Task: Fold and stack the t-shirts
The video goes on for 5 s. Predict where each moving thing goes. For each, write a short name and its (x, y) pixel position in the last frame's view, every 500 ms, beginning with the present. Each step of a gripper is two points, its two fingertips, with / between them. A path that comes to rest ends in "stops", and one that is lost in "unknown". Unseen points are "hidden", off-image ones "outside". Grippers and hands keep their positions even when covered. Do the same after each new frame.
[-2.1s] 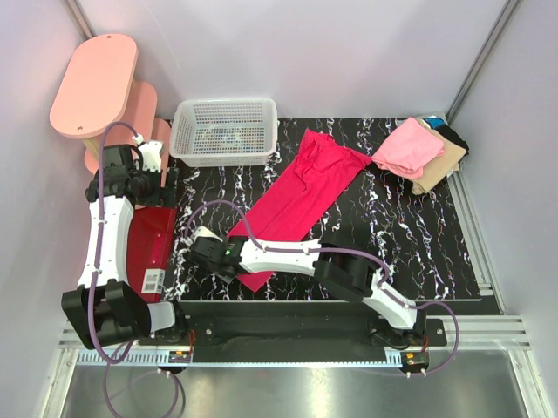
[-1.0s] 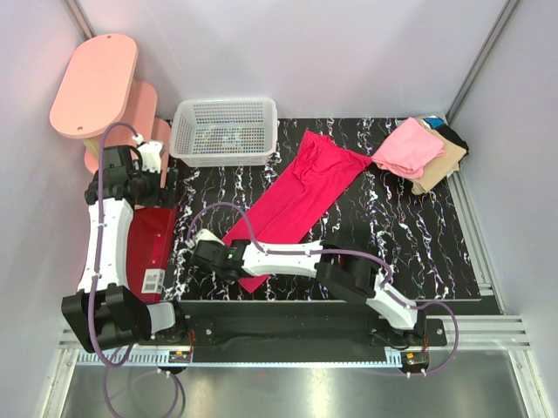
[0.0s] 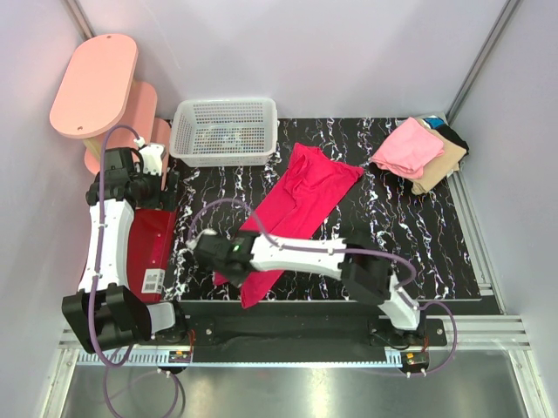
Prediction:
red t-shirt: (292, 213) (296, 209) (299, 203) stops
robot's left gripper: (147, 198)/(177, 203) (148, 199)/(178, 204) (149, 199)/(179, 205) (150, 200)/(179, 206) (161, 205)/(189, 214) (209, 206)/(230, 225) (197, 201)/(221, 221) (184, 200)/(211, 217) stops
robot's right gripper: (241, 276)/(241, 276) (265, 232)/(265, 232) (284, 209)/(284, 209) (292, 206)/(300, 204) (306, 182)/(324, 178) (275, 214)/(291, 210) (265, 219)/(277, 217) (268, 221)/(279, 219) (271, 221)/(282, 219) (277, 217)/(277, 217) (274, 209)/(284, 208)

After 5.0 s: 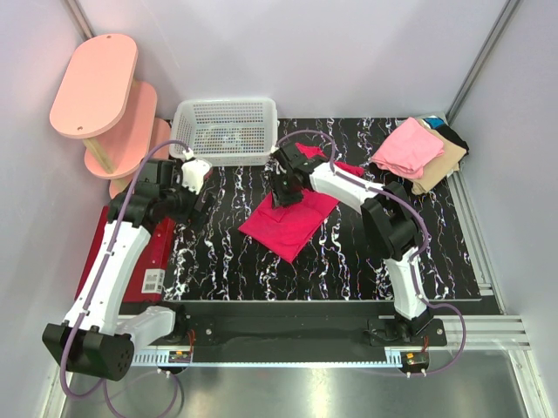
robot's left gripper: (181, 203)/(208, 219) (181, 203)/(207, 219) (179, 203)/(206, 219) (177, 204)/(205, 220) (176, 208)/(203, 224) (176, 208)/(203, 225) (176, 208)/(203, 224) (176, 208)/(203, 224) (172, 210)/(200, 226) (152, 213)/(182, 222) (151, 213)/(181, 222)
robot's right gripper: (274, 208)/(283, 206) (276, 217)/(283, 216) (278, 220)/(280, 219) (269, 199)/(269, 199) (278, 195)/(284, 194) (287, 171)/(304, 169) (289, 197)/(299, 194) (298, 198)/(306, 195) (274, 212)/(286, 203) (262, 240)/(272, 228) (263, 249)/(272, 235)

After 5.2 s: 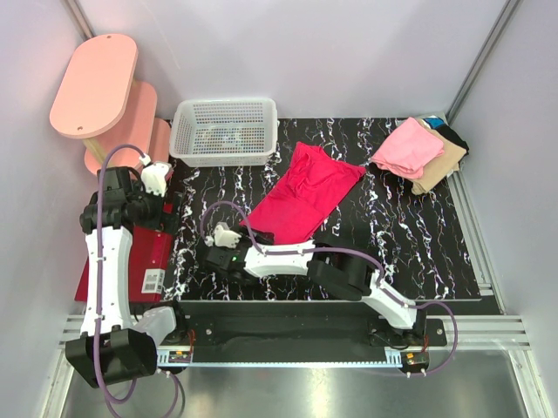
red t-shirt: (302, 199) (302, 198) (282, 216) (265, 227) (268, 221) (265, 225) (253, 248) (251, 250) (260, 234) (264, 228) (264, 228)
robot's left gripper: (152, 214)/(181, 223) (151, 214)/(181, 223) (148, 209)/(179, 218) (143, 209)/(174, 217) (142, 210)/(173, 216) (143, 210)/(174, 216) (143, 208)/(174, 215) (145, 208)/(175, 216) (164, 208)/(191, 220) (214, 226)/(233, 246) (236, 214)/(255, 236)
robot's right gripper: (265, 246)/(272, 233) (275, 235)/(275, 235) (240, 247)/(240, 247) (230, 253)/(230, 253) (257, 220)/(257, 220) (254, 221)/(254, 221) (221, 257)/(221, 257) (257, 232)/(257, 232) (268, 218)/(286, 213) (272, 206)/(294, 201) (272, 187)/(288, 194)

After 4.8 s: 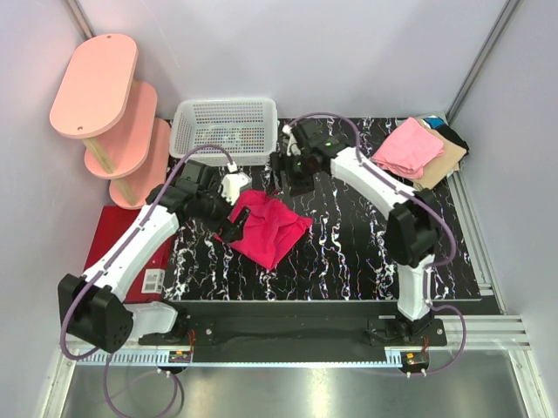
red t-shirt: (264, 228) (263, 228) (263, 228) (263, 228) (262, 228) (258, 227) (271, 239) (275, 243) stops
robot's left gripper: (224, 219)/(243, 238) (248, 222)/(265, 245) (266, 225)/(280, 248) (274, 227)/(288, 249) (270, 235)/(284, 258) (271, 241)/(284, 265) (252, 234)/(267, 257) (254, 257)/(263, 281) (260, 255)/(269, 277) (256, 225)/(268, 245) (260, 221)/(271, 244)
robot's right gripper: (269, 196)/(290, 196) (266, 196)/(281, 204) (259, 201)/(274, 210) (258, 208)/(274, 216) (248, 213)/(263, 221) (248, 210)/(261, 219) (264, 221)/(278, 231) (269, 226)/(283, 236) stops

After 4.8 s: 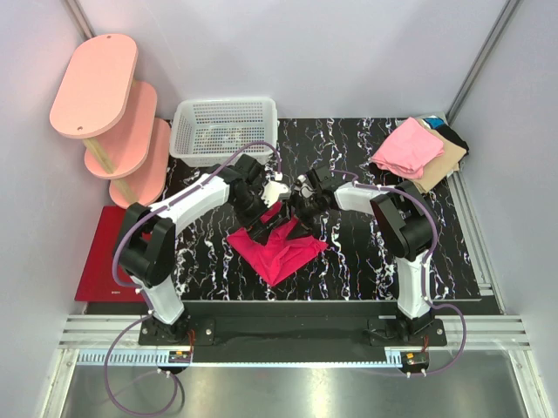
robot's left gripper: (254, 224)/(266, 244) (276, 238)/(283, 265) (274, 239)/(282, 265) (272, 237)/(280, 264) (275, 248)/(282, 272) (279, 255)/(285, 281) (281, 245)/(287, 273) (228, 174)/(251, 197) (226, 199)/(247, 219) (227, 200)/(248, 220) (221, 200)/(243, 220)
robot's right gripper: (272, 229)/(286, 238) (269, 221)/(282, 231) (266, 217)/(278, 227) (270, 221)/(270, 221) (264, 206)/(264, 206) (268, 203)/(270, 206) (283, 175)/(292, 187) (273, 196)/(284, 206) (272, 240)/(284, 250) (279, 249)/(291, 258) (268, 247)/(279, 256)

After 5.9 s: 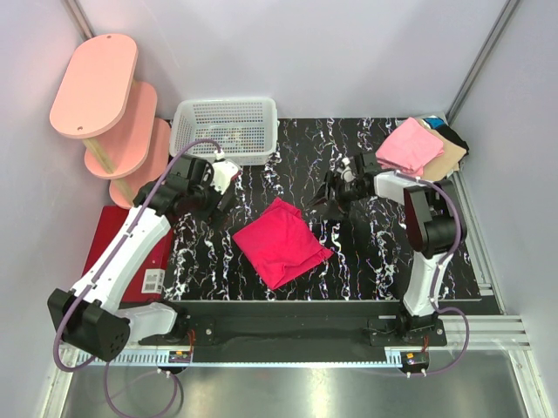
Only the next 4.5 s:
red t-shirt: (280, 244) (272, 248) (264, 252) (250, 258) (253, 251) (282, 214) (325, 168) (364, 134) (401, 123) (407, 142)
robot's left gripper: (202, 201)/(226, 220) (207, 201)/(230, 221) (207, 203)/(229, 224) (207, 203)/(229, 224) (201, 203)/(224, 225) (193, 209)/(216, 231) (189, 216)/(211, 238) (182, 217)/(205, 239) stops
robot's right gripper: (308, 206)/(320, 218) (301, 219)/(312, 231) (282, 241)/(292, 249) (267, 257)/(274, 260) (270, 260)/(270, 260) (311, 214)/(311, 214) (328, 155)/(328, 155) (375, 114)/(375, 114) (414, 111)/(414, 111) (422, 138)/(422, 138)

